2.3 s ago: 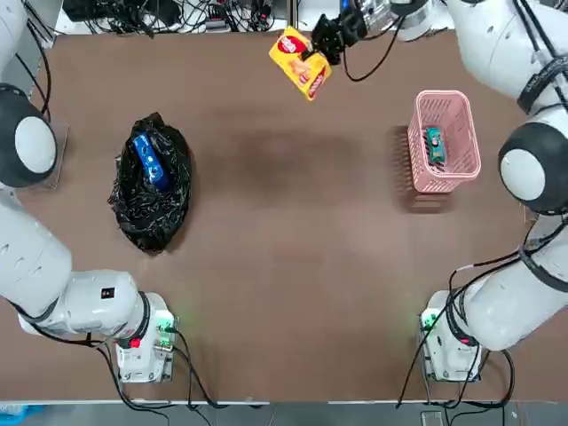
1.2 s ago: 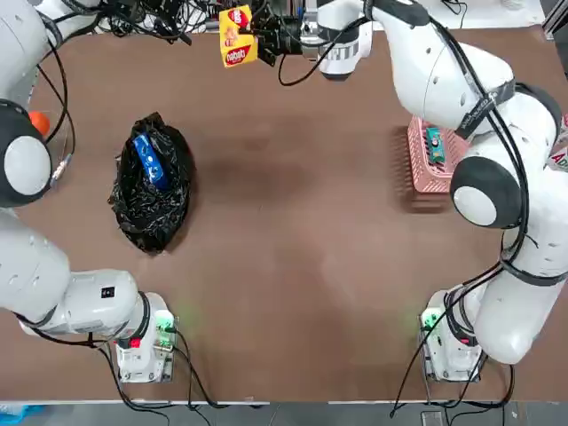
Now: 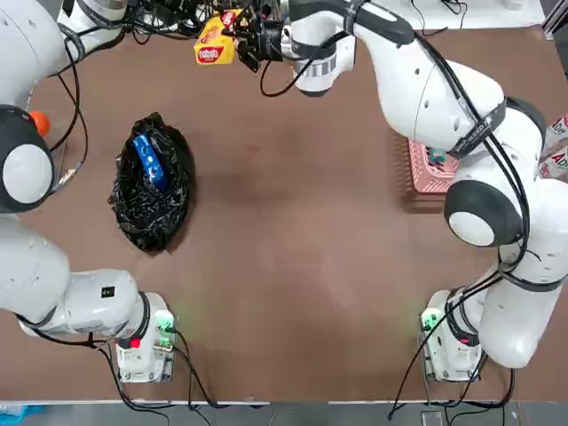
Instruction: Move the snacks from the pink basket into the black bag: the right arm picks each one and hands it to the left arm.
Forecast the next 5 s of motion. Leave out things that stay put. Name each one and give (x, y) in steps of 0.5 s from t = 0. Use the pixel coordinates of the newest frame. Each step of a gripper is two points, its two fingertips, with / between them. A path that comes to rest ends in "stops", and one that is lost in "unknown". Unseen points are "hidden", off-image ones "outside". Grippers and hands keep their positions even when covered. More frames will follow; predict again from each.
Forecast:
yellow snack pack: (219, 37) (216, 39) (213, 41) (206, 48) (196, 58) (168, 79) (128, 106) (120, 116) (125, 134) (140, 155) (152, 164)
left gripper: (202, 34)/(211, 11) (205, 32)/(212, 14) (208, 30)/(213, 18) (203, 35)/(207, 26) (192, 43)/(197, 36) (161, 63)/(168, 58) (118, 91)/(127, 88) (101, 108)/(110, 100) (102, 134)/(111, 123) (118, 154)/(124, 142) (125, 161)/(139, 146)
right gripper: (223, 33)/(227, 38) (221, 34)/(225, 40) (218, 35)/(224, 41) (222, 43)/(224, 35) (230, 56)/(226, 24) (247, 56)/(240, 19) (270, 47)/(262, 18) (306, 55)/(283, 48) (365, 55)/(341, 60) (418, 64)/(392, 72) (440, 77)/(419, 84)

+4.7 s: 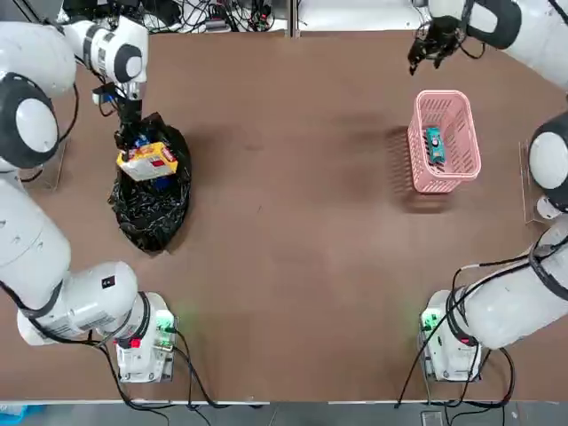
yellow snack pack: (147, 162) (154, 165) (158, 167) stops
left gripper: (126, 161)/(131, 148) (123, 161)/(144, 145) (116, 132)/(136, 116) (107, 95)/(128, 79) (95, 66)/(121, 50) (82, 40)/(108, 25) (92, 30)/(116, 17) (98, 27)/(121, 13) (99, 27)/(122, 13) (105, 28)/(127, 13) (110, 28)/(131, 13)
right gripper: (437, 67)/(412, 75) (443, 83)/(423, 90) (450, 94)/(436, 101) (452, 104)/(442, 111) (450, 112)/(441, 119) (445, 120)/(436, 125) (440, 132)/(429, 136) (439, 141)/(427, 143) (440, 144)/(427, 147) stops

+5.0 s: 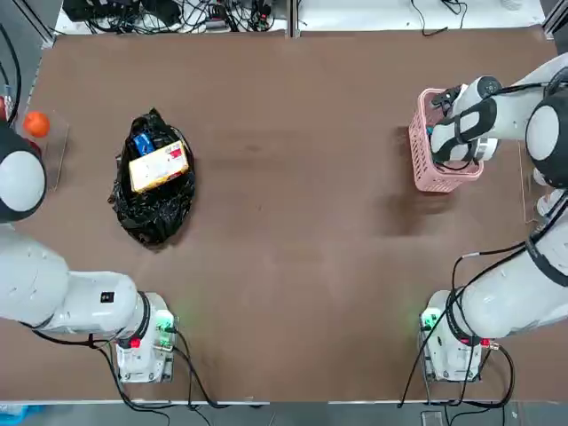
teal snack packet: (436, 145) (435, 145) (435, 145) (435, 143) (435, 142) (435, 142) (435, 140) (437, 135) (443, 122) (444, 109) (421, 96)
left gripper: (110, 28)/(131, 13) (110, 28)/(131, 13) (110, 28)/(131, 13) (110, 28)/(131, 13) (110, 28)/(131, 13) (110, 28)/(131, 13) (117, 30)/(137, 13) (126, 31)/(144, 13) (132, 32)/(150, 13) (138, 33)/(154, 13) (148, 36)/(162, 14)
right gripper: (442, 145)/(429, 148) (442, 144)/(429, 147) (441, 143)/(430, 147) (439, 141)/(430, 146) (439, 140)/(430, 146) (439, 140)/(430, 146) (439, 138)/(430, 145) (441, 134)/(432, 141) (446, 121)/(437, 129) (446, 108)/(437, 115) (422, 95)/(414, 102)

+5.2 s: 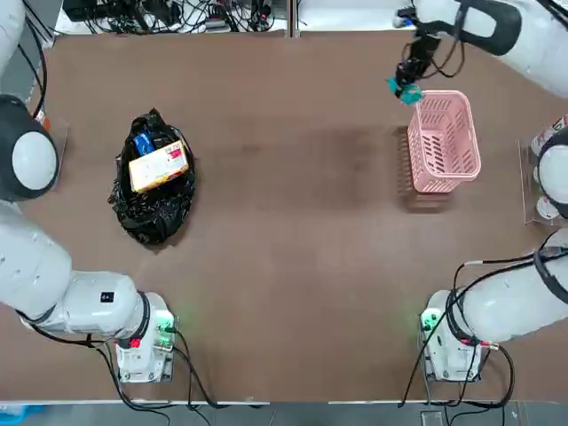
teal snack packet: (405, 91) (346, 72) (306, 59) (274, 49) (260, 46) (259, 46) (258, 49) (254, 54) (250, 55) (235, 55) (221, 55)
left gripper: (153, 37)/(165, 14) (177, 27)/(186, 7) (213, 32)/(220, 9) (240, 41)/(247, 14) (236, 47)/(246, 21) (233, 46)/(243, 21) (241, 49)/(250, 26) (243, 49)/(250, 33) (240, 45)/(244, 39) (224, 44)/(228, 38) (208, 42)/(213, 37)
right gripper: (406, 90)/(398, 97) (347, 73)/(339, 81) (308, 61)/(301, 70) (276, 51)/(269, 60) (261, 48)/(254, 57) (260, 48)/(253, 57) (259, 50)/(251, 59) (256, 53)/(249, 62) (257, 51)/(248, 63) (268, 46)/(254, 56) (279, 41)/(260, 50)

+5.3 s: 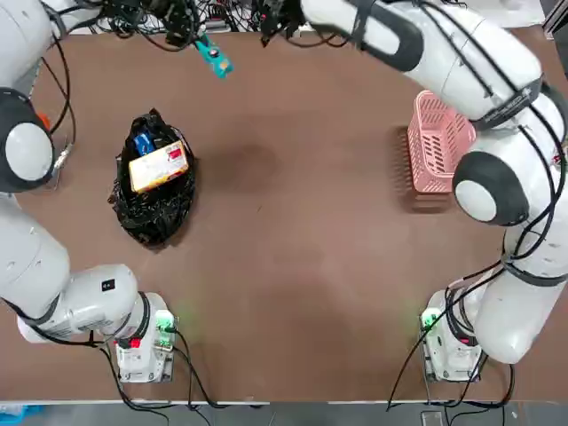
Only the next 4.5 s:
teal snack packet: (212, 55) (159, 95) (138, 147) (136, 173) (147, 187) (154, 208) stops
left gripper: (199, 42)/(204, 36) (145, 81)/(151, 76) (127, 132)/(134, 129) (125, 157)/(135, 152) (122, 158)/(143, 147) (103, 118)/(123, 110) (82, 73)/(106, 64) (82, 40)/(109, 29) (91, 25)/(117, 15) (103, 27)/(126, 13)
right gripper: (286, 37)/(264, 46) (334, 30)/(309, 37) (414, 47)/(388, 51) (456, 48)/(427, 52) (490, 46)/(460, 47) (507, 25)/(474, 26) (511, 18)/(477, 19) (516, 6)/(480, 7) (518, 5)/(482, 6) (519, 11)/(484, 12)

